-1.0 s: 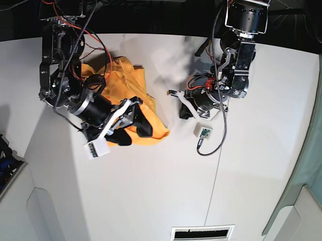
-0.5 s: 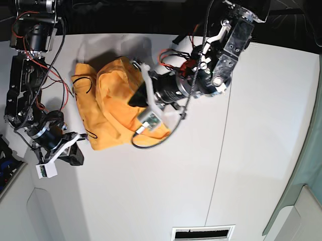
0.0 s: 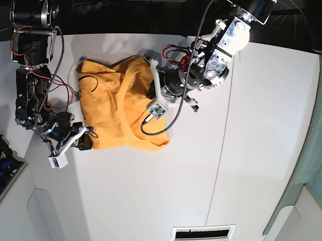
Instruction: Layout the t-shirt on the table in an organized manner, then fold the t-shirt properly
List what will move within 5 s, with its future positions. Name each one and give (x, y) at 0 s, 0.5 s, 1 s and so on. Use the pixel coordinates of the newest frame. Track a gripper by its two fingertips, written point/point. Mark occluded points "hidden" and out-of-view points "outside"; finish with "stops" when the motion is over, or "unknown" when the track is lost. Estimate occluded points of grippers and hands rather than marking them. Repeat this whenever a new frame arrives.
orange t-shirt: (122, 104) (122, 104) (128, 101) (137, 98) (145, 86) (147, 85) (147, 85) (144, 91) (141, 96) (138, 102) (138, 102)
robot's left gripper: (152, 102)/(151, 102) (156, 111)/(156, 111) (138, 87)/(138, 86) (177, 117)/(177, 117) (178, 133)/(178, 133) (201, 122)/(200, 122) (182, 76)/(182, 76) (164, 101)/(164, 101) (170, 103)/(170, 102) (201, 109)/(200, 109) (239, 55)/(238, 55)
robot's right gripper: (85, 155)/(85, 155) (86, 161)/(86, 161) (101, 143)/(101, 143) (100, 116)/(100, 116) (111, 93)/(111, 93) (92, 113)/(92, 113) (90, 113)/(90, 113) (92, 105)/(92, 105) (95, 101)/(95, 101) (86, 103)/(86, 103) (64, 64)/(64, 64)

